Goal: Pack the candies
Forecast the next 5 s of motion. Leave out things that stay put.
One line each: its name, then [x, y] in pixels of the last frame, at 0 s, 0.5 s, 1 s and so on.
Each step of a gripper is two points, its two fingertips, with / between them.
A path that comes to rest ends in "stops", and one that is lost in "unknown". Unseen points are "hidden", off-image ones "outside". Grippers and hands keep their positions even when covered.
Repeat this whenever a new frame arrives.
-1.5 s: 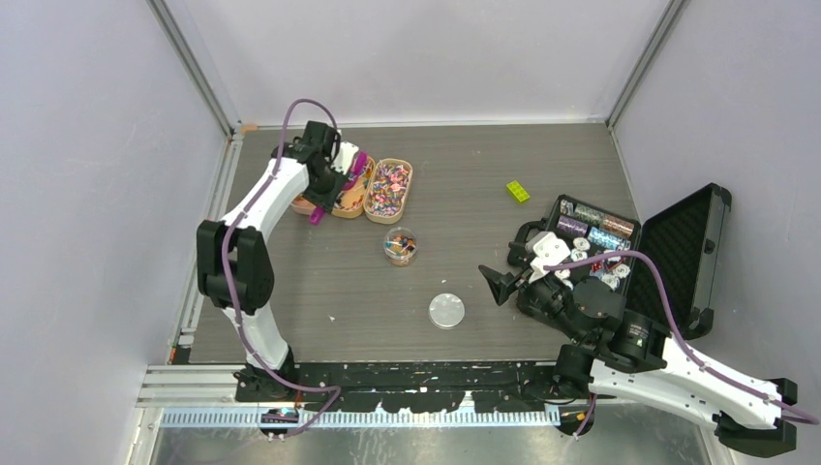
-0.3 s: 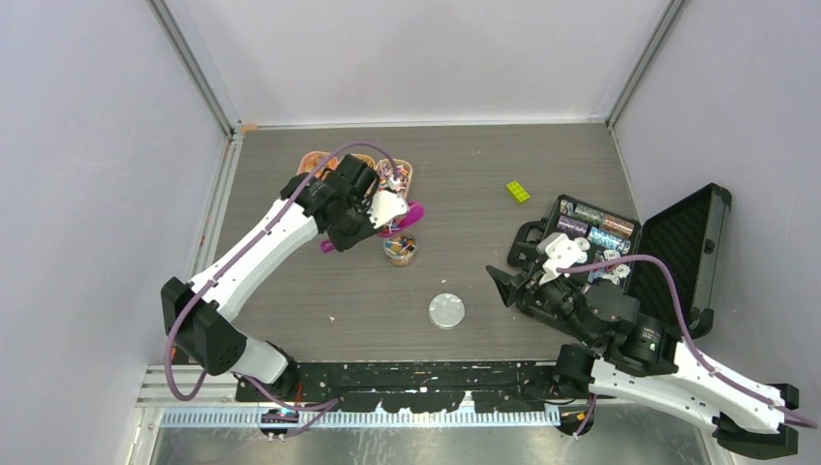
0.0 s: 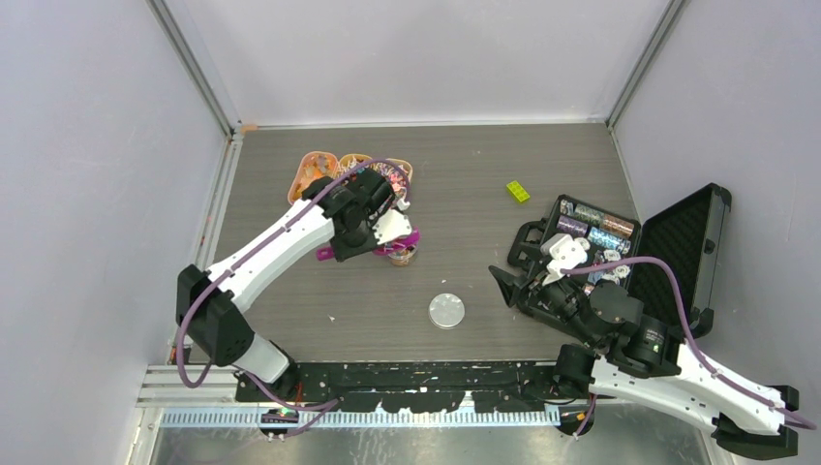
magenta plastic scoop: [371, 245] [370, 247] [368, 249] [370, 248] hidden hidden hidden [338, 194] [315, 236] [311, 259] [314, 275]
robot's left gripper: [341, 248]/[343, 257] [329, 253]/[331, 262] [329, 246]/[331, 255] [330, 242]/[332, 251] [328, 237]/[330, 246] [325, 227]/[326, 237] [326, 224]/[329, 233] [312, 220]/[321, 224] [315, 266]/[324, 263] [319, 291]/[327, 286] [324, 300]/[332, 294]
robot's right gripper: [489, 265]/[516, 243] [491, 266]/[518, 244] [494, 265]/[521, 243] [494, 265]/[522, 244] [495, 266]/[523, 244] [495, 266]/[523, 244] [488, 268]/[515, 247] [483, 257]/[515, 244] [477, 254]/[514, 246] [476, 263]/[513, 257] [472, 269]/[510, 263]

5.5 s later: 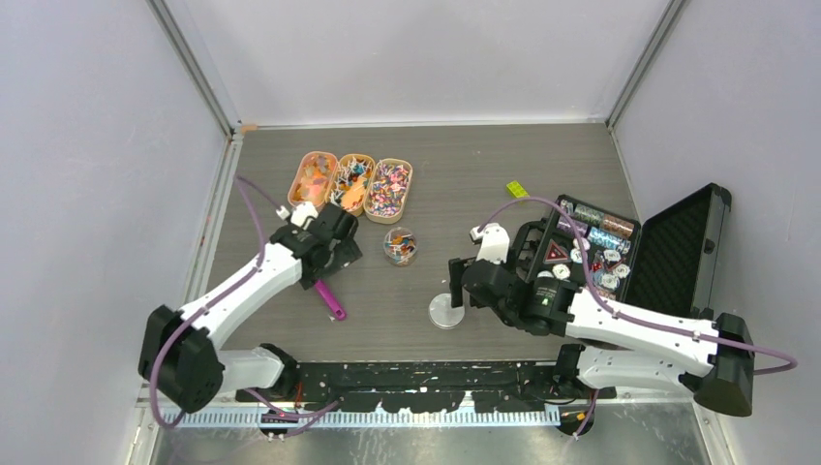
robot's left gripper: [316, 278]/[350, 257] [309, 242]/[348, 244] [289, 247]/[330, 256] stops
robot's right gripper: [452, 284]/[488, 277] [436, 300]/[469, 290] [432, 308]/[464, 297] [429, 312]/[461, 301] [431, 311]/[463, 299] stops

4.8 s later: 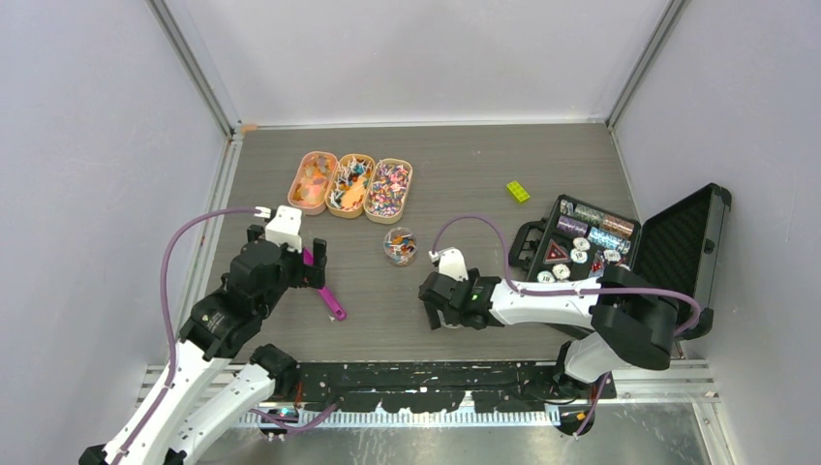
round silver jar lid: [446, 310] [434, 293] [406, 253] [401, 241] stops
robot's left gripper: [284, 246]/[326, 255] [291, 254]/[332, 256] [295, 253]/[326, 240] [292, 259]/[324, 249] [293, 259]/[325, 249] [293, 259]/[325, 250] [302, 260]/[330, 251] [352, 249]/[372, 240] [382, 243]/[393, 238] stops
robot's right gripper: [437, 314]/[470, 304] [423, 295]/[455, 281] [392, 250]/[423, 236] [386, 246]/[416, 231] [389, 247]/[419, 231] [389, 241]/[421, 228] [395, 230]/[420, 222] [405, 227]/[409, 226] [407, 237]/[409, 236] stops

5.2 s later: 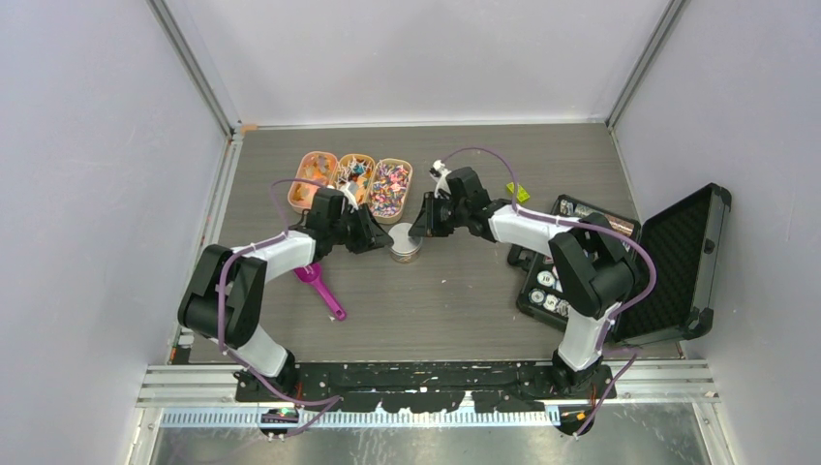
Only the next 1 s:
robot's left gripper: [384, 245]/[391, 241] [376, 246]/[387, 242] [339, 211]/[371, 211]
robot's right gripper: [412, 234]/[414, 234] [417, 237]/[421, 237] [442, 222]/[467, 220]

